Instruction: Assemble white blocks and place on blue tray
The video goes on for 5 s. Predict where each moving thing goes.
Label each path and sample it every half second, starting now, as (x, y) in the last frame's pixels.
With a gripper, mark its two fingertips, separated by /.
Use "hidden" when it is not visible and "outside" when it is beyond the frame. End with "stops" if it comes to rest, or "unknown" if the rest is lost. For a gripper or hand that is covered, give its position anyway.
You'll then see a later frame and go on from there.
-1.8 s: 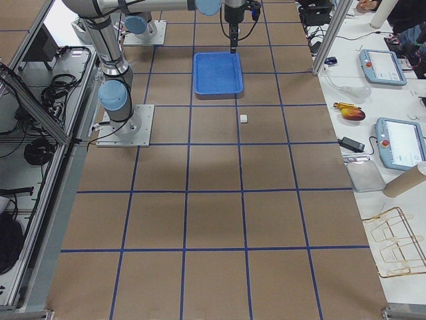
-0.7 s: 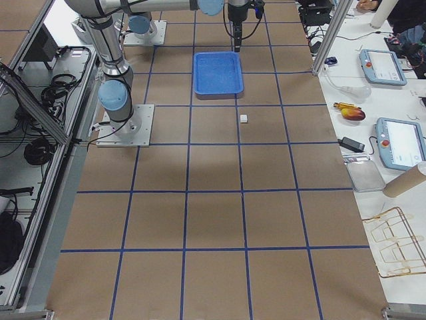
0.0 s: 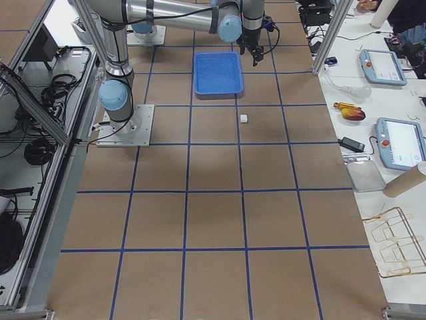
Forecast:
white block: hidden hidden hidden (237, 32) (237, 32) (237, 32) (237, 33) (234, 39) (231, 45) hidden hidden
robot's left gripper: (244, 2)/(244, 9) (240, 17)/(239, 24) (237, 24)/(237, 31) (236, 27)/(235, 34) (236, 31)/(236, 36) (236, 33)/(236, 36) (237, 31)/(237, 34) (238, 33)/(238, 36) (232, 44)/(234, 46) (225, 54)/(230, 56) (220, 61)/(225, 62)
robot's right gripper: (243, 55)/(254, 66) (243, 82)/(258, 91) (237, 104)/(255, 109) (233, 116)/(251, 118) (232, 120)/(249, 121) (231, 120)/(248, 122) (234, 119)/(247, 120) (238, 117)/(245, 118) (241, 105)/(248, 105) (236, 90)/(242, 90) (227, 77)/(234, 77)

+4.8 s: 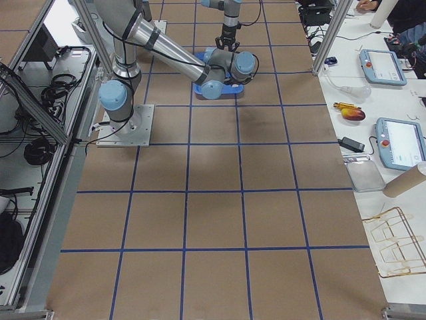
robot's left gripper: (222, 59)/(228, 60) (217, 61)/(223, 62) (215, 64)/(221, 64) (213, 67)/(218, 68) (212, 69)/(218, 70) (212, 69)/(218, 70) (212, 67)/(222, 69) (217, 59)/(229, 62) (221, 52)/(233, 57) (223, 51)/(229, 57) (221, 57)/(222, 60)
robot's right gripper: (231, 84)/(238, 83) (225, 77)/(231, 76) (221, 77)/(227, 77) (220, 76)/(226, 75) (219, 76)/(225, 75) (217, 76)/(223, 76) (216, 76)/(222, 76) (214, 73)/(220, 73) stops

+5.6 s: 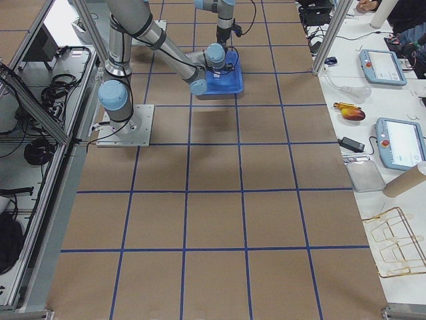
robot's left gripper: (220, 59)/(221, 61) (219, 62)/(220, 64) (217, 64)/(218, 66) (216, 64)/(217, 66) (217, 65)/(217, 66) (217, 66)/(217, 67) (216, 67)/(217, 68) (216, 67)/(217, 68) (223, 58)/(224, 60) (225, 45)/(226, 46) (223, 23)/(223, 25)
robot's right gripper: (213, 71)/(228, 71) (227, 65)/(242, 66) (232, 63)/(249, 66) (241, 53)/(259, 59) (237, 42)/(248, 53) (237, 33)/(244, 46) (238, 37)/(243, 50) (237, 42)/(238, 56) stops

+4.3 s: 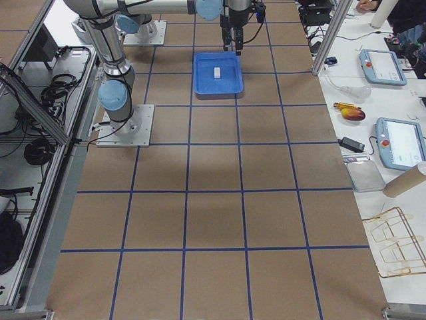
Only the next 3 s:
robot's left gripper: (225, 50)/(226, 52) (224, 31)/(225, 33) (221, 10)/(221, 12) outside outside outside outside

